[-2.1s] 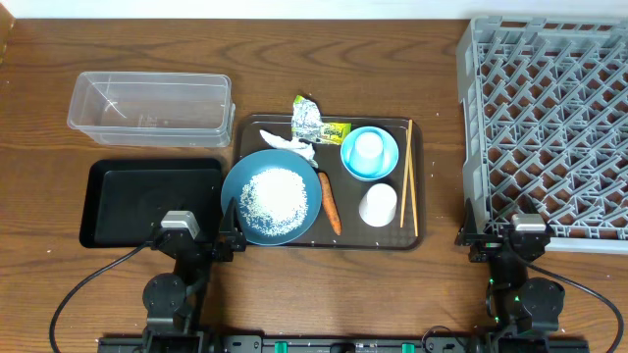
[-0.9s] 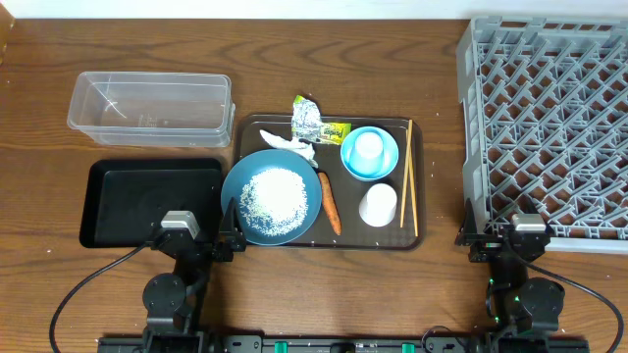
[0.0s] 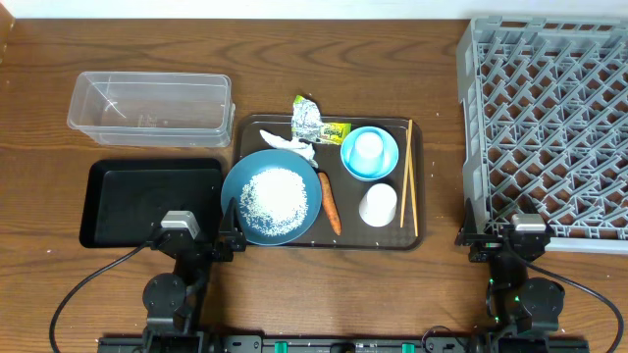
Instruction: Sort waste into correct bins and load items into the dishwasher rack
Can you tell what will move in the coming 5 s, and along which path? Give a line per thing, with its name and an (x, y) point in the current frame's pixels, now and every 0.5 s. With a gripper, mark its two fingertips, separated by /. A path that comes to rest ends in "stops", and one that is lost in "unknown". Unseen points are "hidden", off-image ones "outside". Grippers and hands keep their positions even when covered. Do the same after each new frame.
robot's right gripper: (468, 200)/(524, 200) (466, 197)/(520, 196) (452, 201)/(485, 192) (453, 189)/(493, 177) (440, 157)/(479, 154) (460, 161)/(501, 169) (484, 164)/(529, 183) (495, 183)/(543, 208) (473, 168)/(509, 190) (406, 180)/(438, 175) (357, 193)/(396, 183)

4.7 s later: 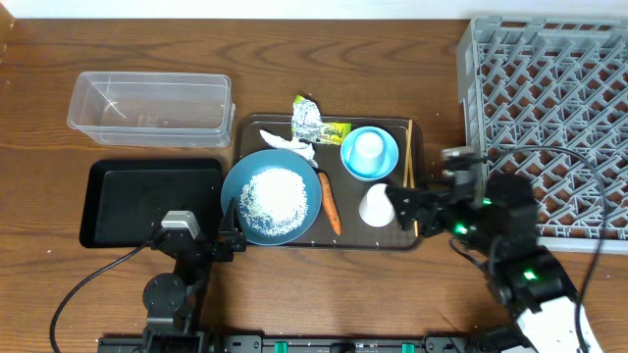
pale pink cup: (378, 205) (378, 205) (378, 205) (378, 205) (383, 199) (489, 144) (560, 136) (561, 158) (560, 165) hidden (561, 165)
robot's right gripper: (384, 189)/(416, 182) (357, 191)/(398, 182) (360, 194)/(401, 189) (360, 196)/(400, 192) (372, 195)/(400, 193) (493, 105)/(525, 117) (598, 114)/(624, 137) (564, 113)/(602, 143) (490, 109)/(528, 130) (439, 114)/(480, 126) (421, 121)/(463, 129)

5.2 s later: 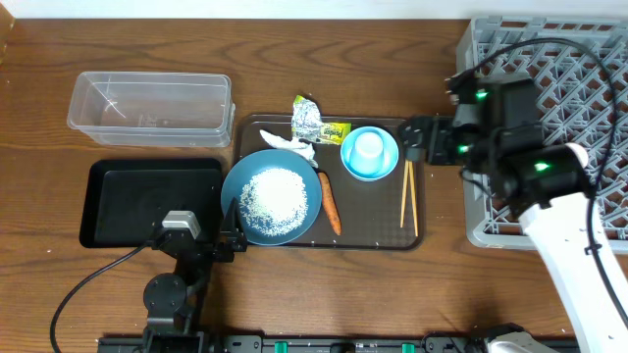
light blue cup: (368, 150) (368, 150) (368, 150) (368, 150) (411, 123) (454, 96) (590, 121) (624, 157) hidden hidden hidden
robot's right gripper: (396, 131)/(443, 133) (365, 133)/(414, 129) (341, 141)/(384, 136) (349, 147)/(385, 143) (356, 145)/(381, 144) (437, 87)/(467, 93) (626, 100)/outside outside outside (556, 68)/(595, 85) (370, 120)/(404, 112)

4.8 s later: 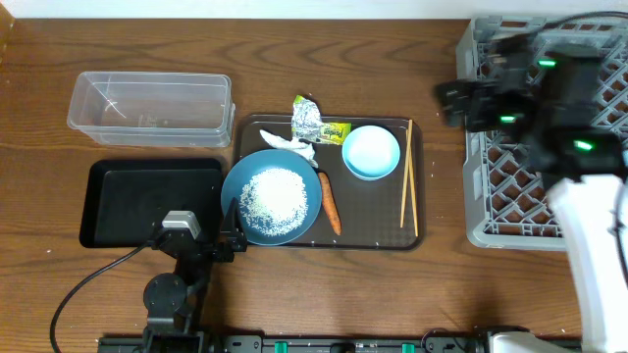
light blue bowl: (370, 153) (370, 153) (370, 153) (370, 153) (371, 154) (395, 118) (515, 53) (588, 40) (588, 52) (582, 56) (577, 60)
robot's right gripper: (428, 91)/(464, 89) (331, 151)/(364, 138) (336, 164)/(361, 155) (342, 168)/(357, 163) (349, 160)/(349, 160) (359, 129)/(359, 129) (506, 31)/(506, 31) (596, 43)/(596, 43) (583, 47)/(583, 47) (569, 54)/(569, 54) (575, 59)/(575, 59)

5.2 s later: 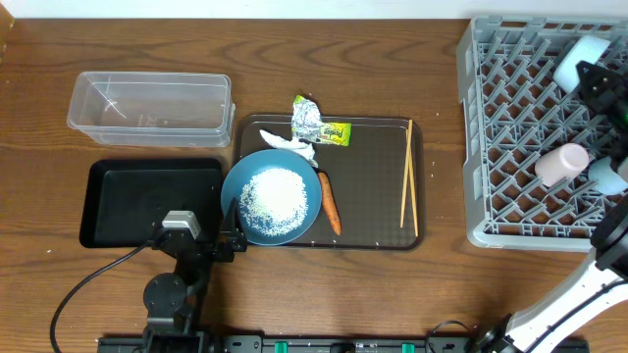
light blue bowl: (582, 64) (588, 83) (585, 93) stops
wooden chopstick: (406, 174) (406, 174) (406, 174) (406, 174) (406, 174) (406, 174) (406, 174) (406, 174) (406, 174) (401, 172) (413, 149)
robot's right gripper: (586, 65)/(586, 65) outside outside (569, 55)/(602, 91) (384, 106)/(430, 113) (376, 150)/(412, 154) (379, 178)/(408, 182) (379, 180)/(408, 185) (384, 183)/(408, 187) (396, 182)/(397, 182) (401, 178)/(401, 178)

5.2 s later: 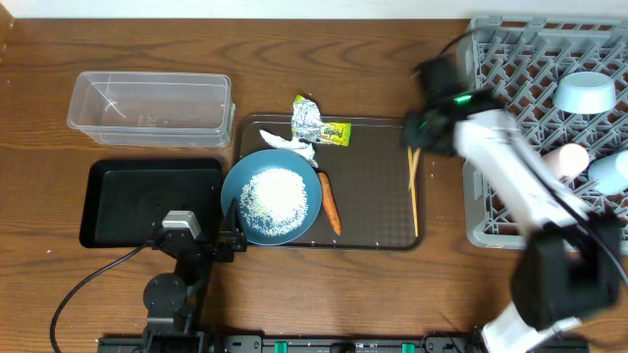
wooden chopstick: (422, 134) (525, 61) (505, 76) (483, 116) (483, 116) hidden (483, 116) stops
wooden chopstick: (412, 182) (412, 182) (412, 182) (412, 182) (412, 182) (412, 182) (412, 182) (412, 182) (411, 182) (408, 183) (394, 185)
robot's right gripper: (427, 128)/(427, 128) (518, 72)/(518, 72) (502, 87)/(503, 88) (491, 98)/(508, 100) (431, 118)/(456, 120) (389, 155)/(419, 156) (392, 153)/(422, 155) (390, 162)/(418, 164) (383, 168)/(411, 168) (390, 171)/(405, 170) (390, 171)/(390, 171)

